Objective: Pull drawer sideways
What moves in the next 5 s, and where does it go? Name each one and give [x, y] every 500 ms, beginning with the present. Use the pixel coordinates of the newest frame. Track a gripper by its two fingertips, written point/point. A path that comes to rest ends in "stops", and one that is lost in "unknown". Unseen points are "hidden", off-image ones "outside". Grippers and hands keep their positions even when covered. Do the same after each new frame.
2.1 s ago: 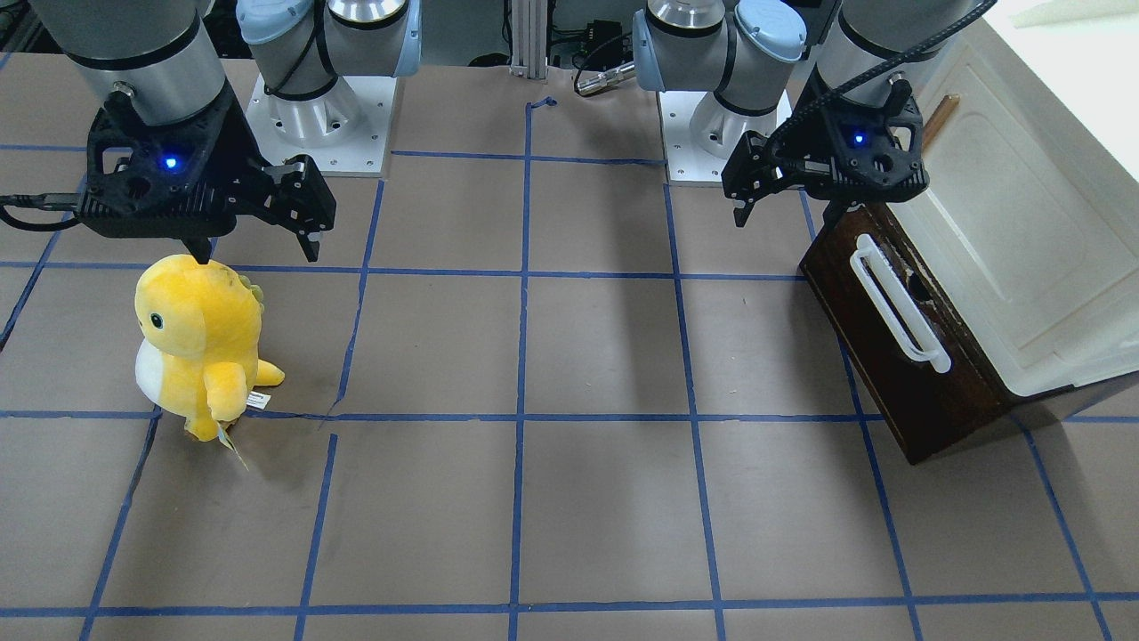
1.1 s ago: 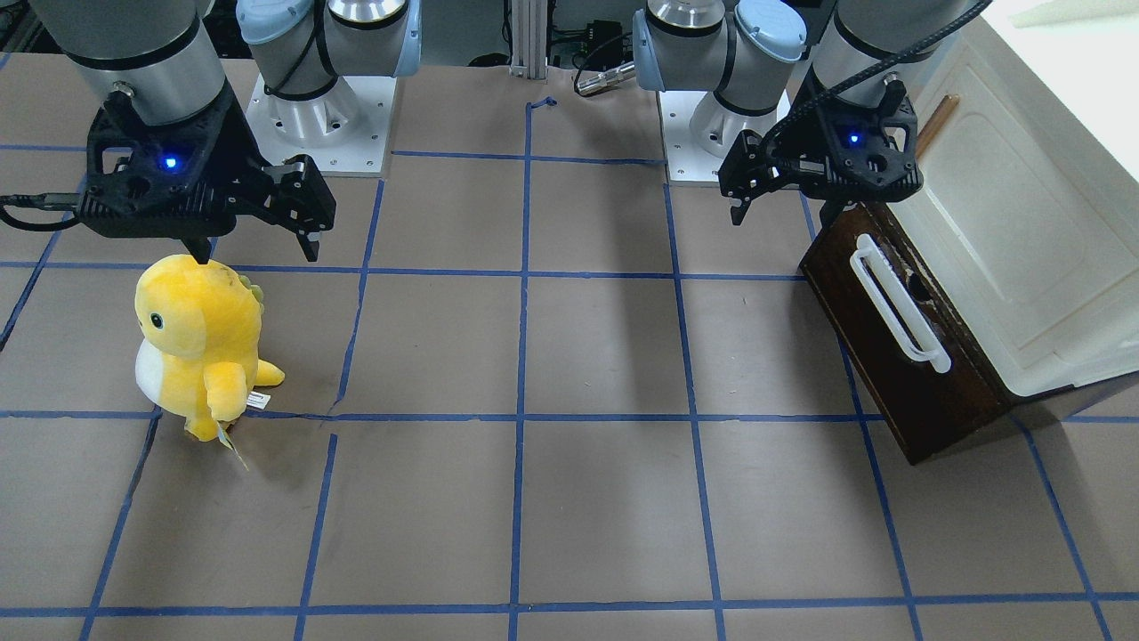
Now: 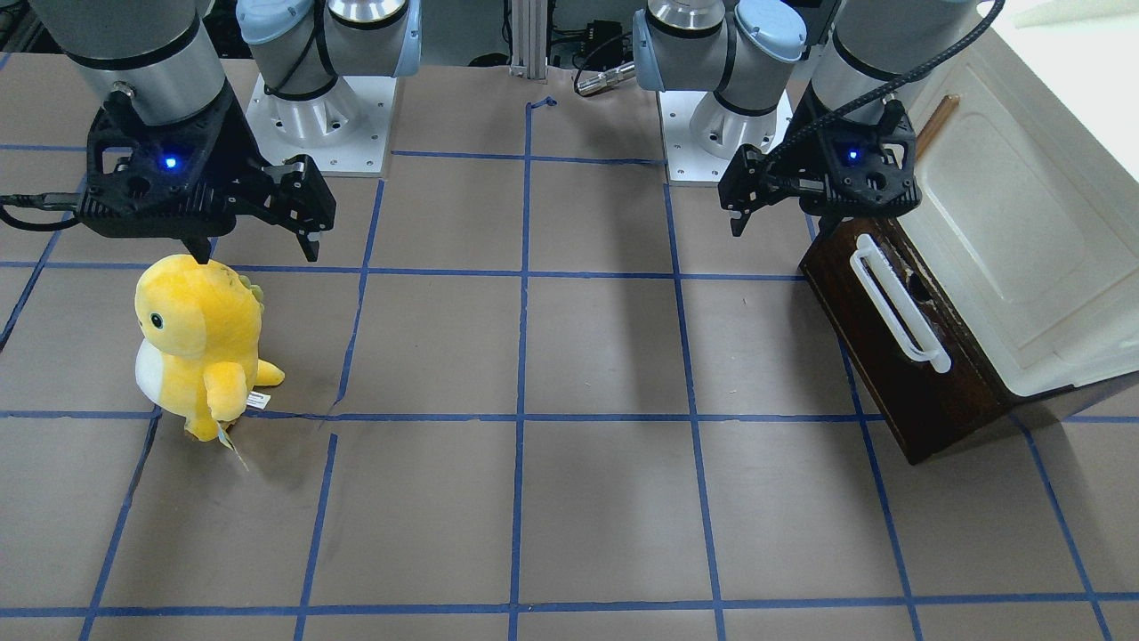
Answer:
robot's left gripper: [818, 232]/[738, 232] [803, 236]/[725, 238] [808, 246]/[730, 256] [819, 273]/[746, 293] [832, 296]/[765, 323] [868, 306]/[802, 335] [887, 314]/[822, 343] [896, 318]/[842, 343] [903, 312]/[851, 341] [908, 305]/[854, 340] [903, 298]/[851, 335]

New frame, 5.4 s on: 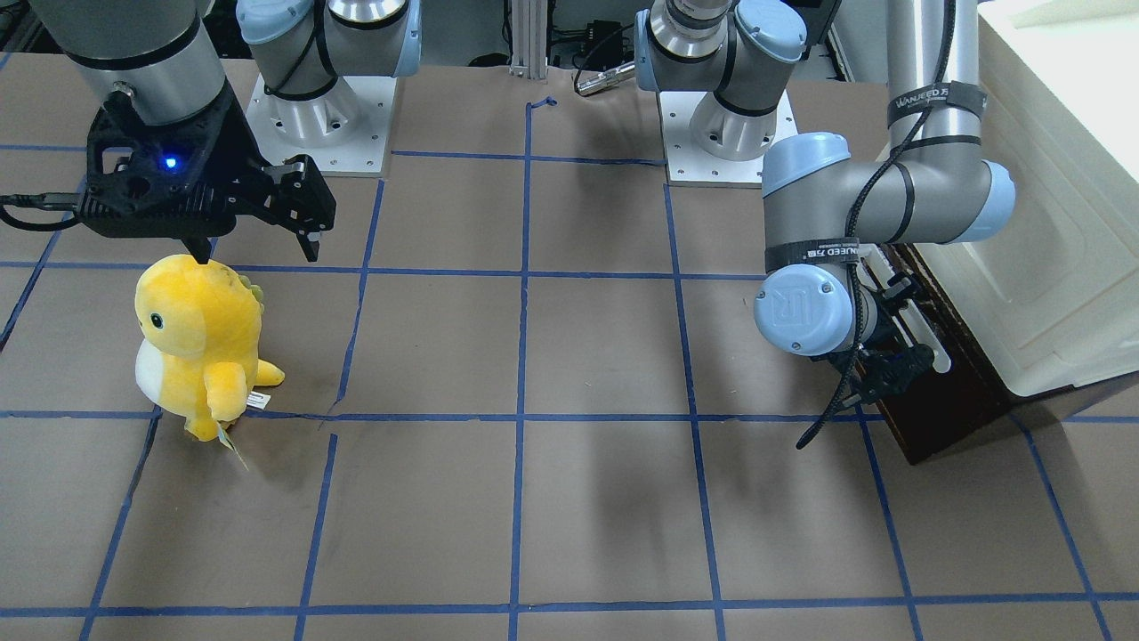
robot's left gripper: [899, 300]/[853, 333] [897, 300]/[855, 329] [894, 301]/[857, 326] [893, 299]/[858, 323] [891, 300]/[861, 320] [891, 301]/[862, 320] [890, 303]/[867, 318] [890, 303]/[871, 315] stops

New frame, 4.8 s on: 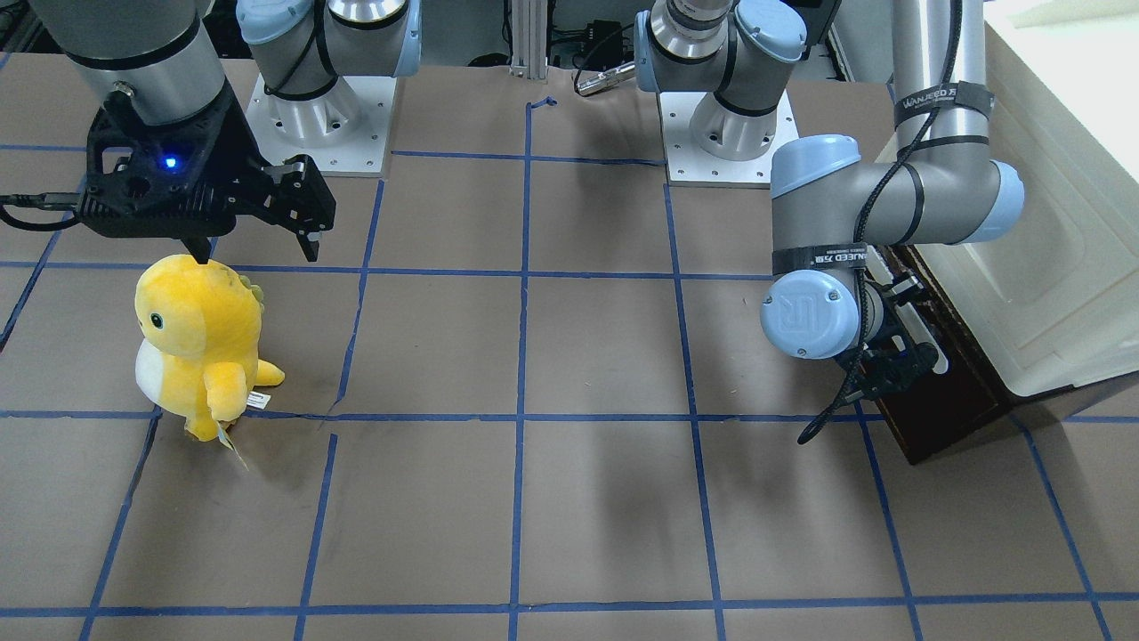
dark wooden drawer with white handle: [993, 299] [989, 300] [985, 301] [980, 302] [974, 303] [967, 305] [957, 309] [946, 312] [940, 313] [934, 314] [927, 316]
robot's left gripper: [887, 304]/[877, 310] [884, 304]/[874, 311] [881, 304]/[871, 311] [877, 306]/[867, 312] [874, 306]/[863, 312] [865, 306]/[855, 313] [854, 307]/[843, 313] [844, 311]/[834, 317] [837, 312]/[827, 319] [832, 314]/[822, 320] [827, 316]/[816, 322]

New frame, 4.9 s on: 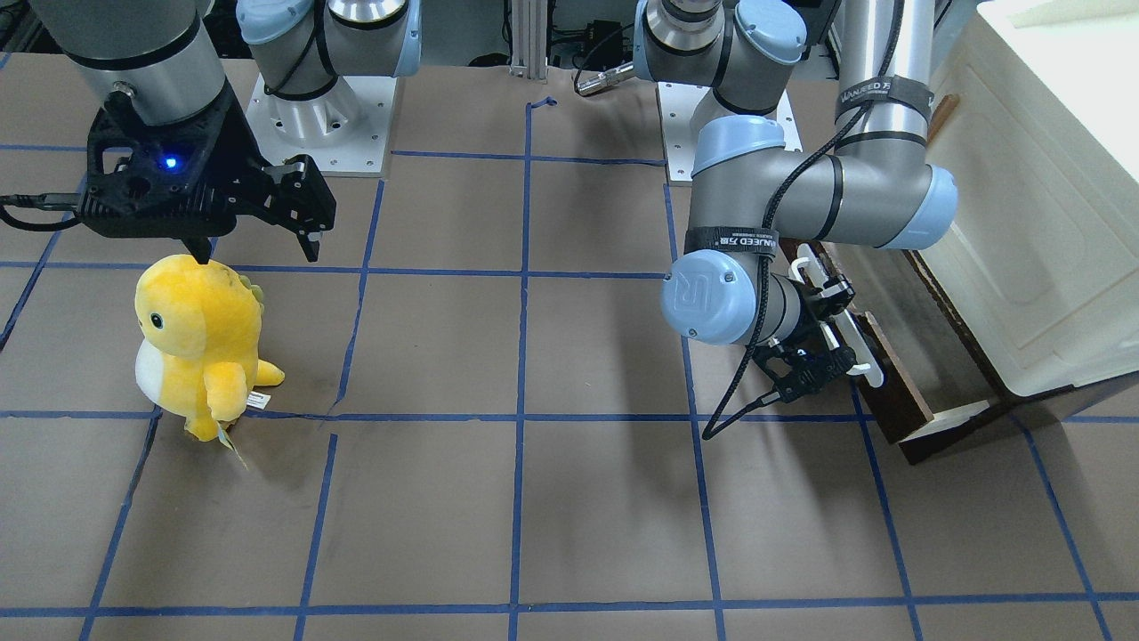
dark wooden drawer with white handle: [929, 315] [922, 317] [915, 319] [905, 322] [893, 325] stops
robot's left gripper: [828, 315]/[817, 321] [821, 319]/[811, 325] [812, 324]/[802, 330] [801, 327]/[791, 333] [790, 330]/[780, 336] [800, 323]/[766, 342] [807, 309]/[739, 343] [772, 286]/[696, 316] [719, 260]/[640, 279] [767, 265]/[681, 270] [820, 250]/[731, 248]

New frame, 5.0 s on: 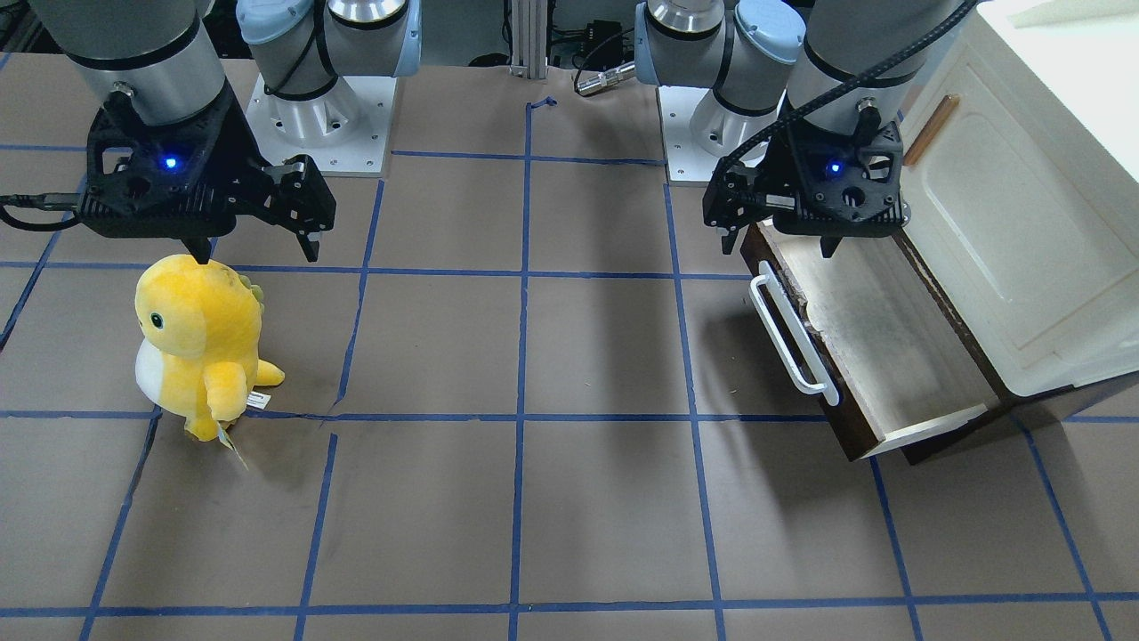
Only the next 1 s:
robot's left gripper: [819, 251]/[730, 249] [828, 226]/[742, 223] [836, 220]/[751, 215]

